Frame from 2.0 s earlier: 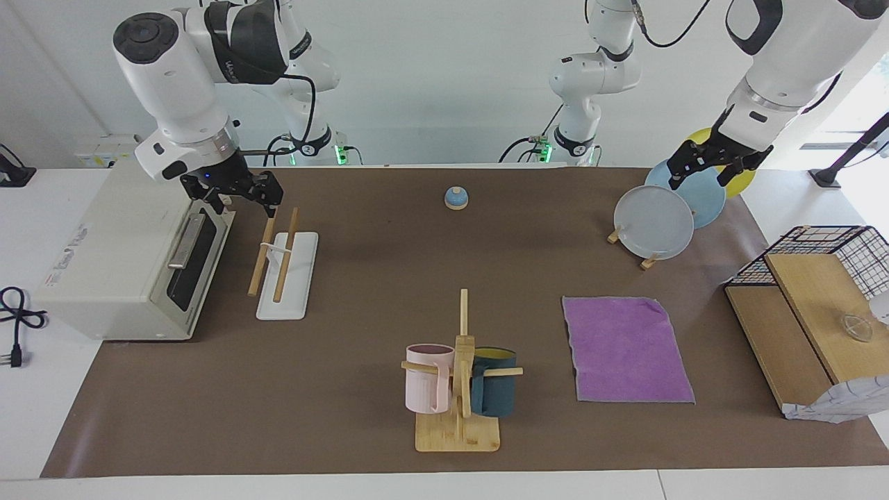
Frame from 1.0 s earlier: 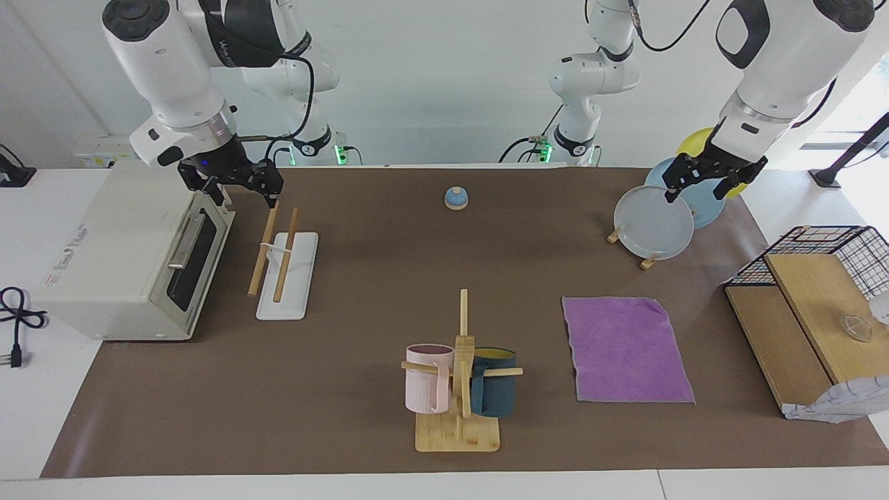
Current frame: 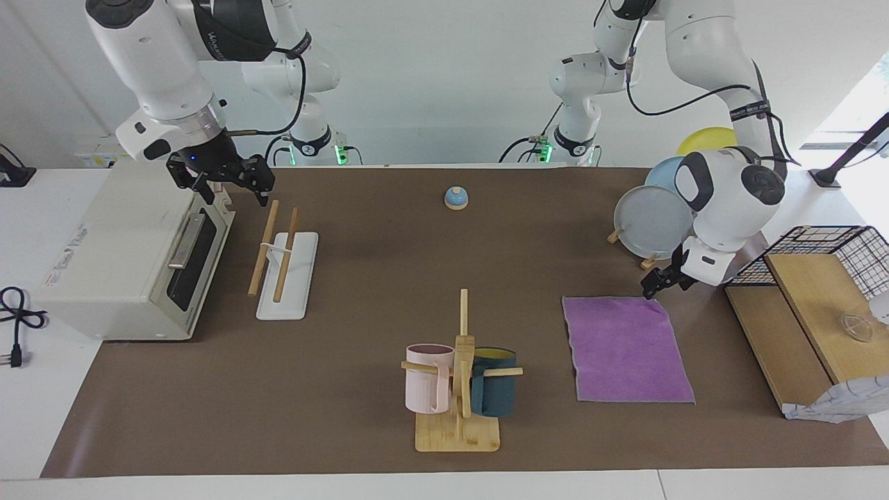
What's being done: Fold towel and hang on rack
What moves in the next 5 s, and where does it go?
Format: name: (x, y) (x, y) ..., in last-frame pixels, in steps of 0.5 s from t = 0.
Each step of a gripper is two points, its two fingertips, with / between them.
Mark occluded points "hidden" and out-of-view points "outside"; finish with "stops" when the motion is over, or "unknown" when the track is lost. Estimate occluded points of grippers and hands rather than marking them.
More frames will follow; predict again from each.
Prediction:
purple and grey towel: (626, 349) (626, 349) (626, 349) (626, 349) (626, 349) (615, 348) (585, 338) (574, 333) stops
robot's left gripper: (645, 309)/(675, 298) (652, 313)/(667, 305) (655, 311)/(665, 305) (657, 307)/(657, 307) (662, 307)/(663, 306) (592, 298)/(593, 297) (544, 290)/(545, 290) (541, 294)/(560, 293) (556, 298)/(589, 292) (561, 299)/(591, 293) (563, 305)/(581, 301)

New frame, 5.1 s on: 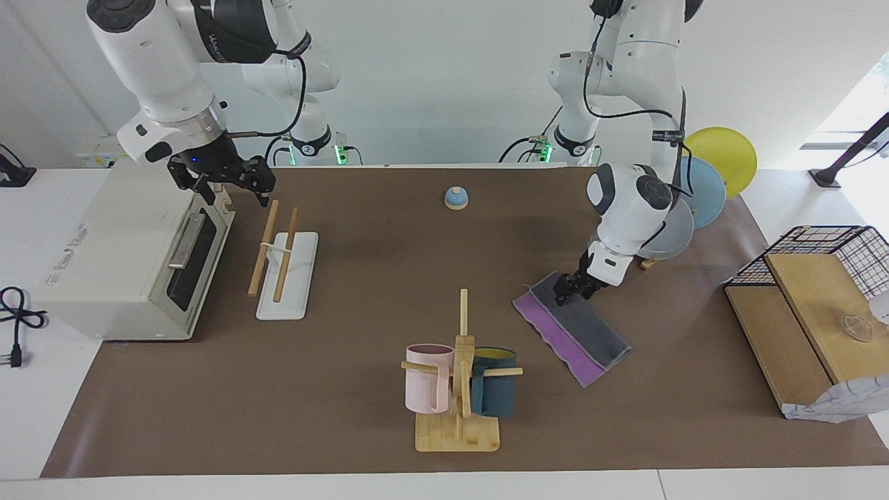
purple and grey towel: (574, 329) (574, 326) (576, 324) (579, 311) (542, 288) (524, 267) (505, 251) (487, 235) stops
robot's left gripper: (565, 305)/(579, 302) (569, 302)/(570, 301) (574, 296)/(575, 295) (573, 292)/(573, 291) (554, 283)/(554, 281) (538, 259)/(538, 257) (510, 231)/(509, 230) (497, 223)/(496, 222) stops
robot's right gripper: (214, 201)/(263, 203) (214, 200)/(264, 202) (214, 200)/(264, 202) (219, 201)/(268, 201) (263, 195)/(301, 197) (320, 202)/(324, 218) (439, 207)/(442, 225) (454, 210)/(457, 229) (454, 219)/(455, 240) (469, 218)/(473, 238) (477, 231)/(478, 234)

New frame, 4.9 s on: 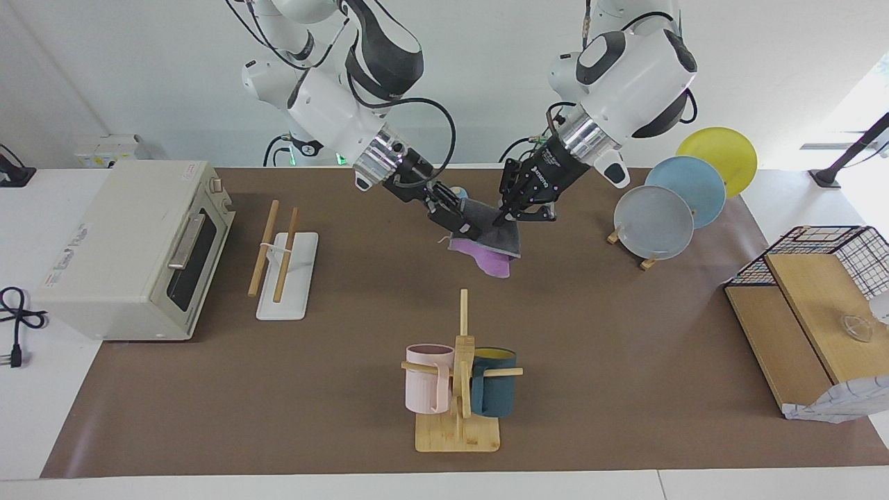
purple and grey towel: (486, 236) (479, 242) (472, 250) (472, 246) (435, 253) (355, 252) (322, 258) (293, 262) (282, 262) (278, 261) (274, 261)
robot's left gripper: (496, 224)/(495, 222) (491, 221)/(490, 220) (494, 228)/(479, 201) (543, 248)/(527, 213) (581, 253)/(575, 224) (596, 249)/(612, 229) (609, 238)/(639, 225) (618, 233)/(650, 222) (632, 217)/(672, 208) (637, 200)/(682, 193) (628, 191)/(672, 187)
robot's right gripper: (476, 228)/(478, 236) (477, 232)/(477, 233) (479, 230)/(479, 230) (474, 224)/(475, 225) (413, 226)/(414, 226) (351, 228)/(352, 228) (300, 235)/(301, 235) (260, 244)/(261, 244) (244, 246)/(245, 246) (238, 246)/(239, 246) (235, 244)/(239, 244)

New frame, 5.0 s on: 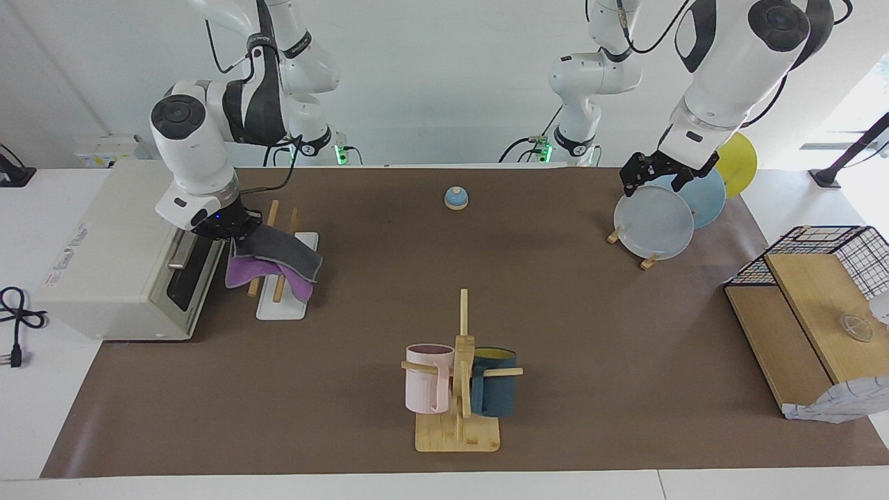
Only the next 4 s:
robot's left gripper: (628, 191)/(672, 187) (628, 191)/(671, 187) (628, 193)/(671, 190) (630, 192)/(674, 191) (645, 195)/(690, 194) stops
robot's right gripper: (234, 244)/(240, 244) (212, 243)/(254, 238) (187, 214)/(239, 209) (178, 196)/(232, 194) (186, 197)/(239, 195) stops

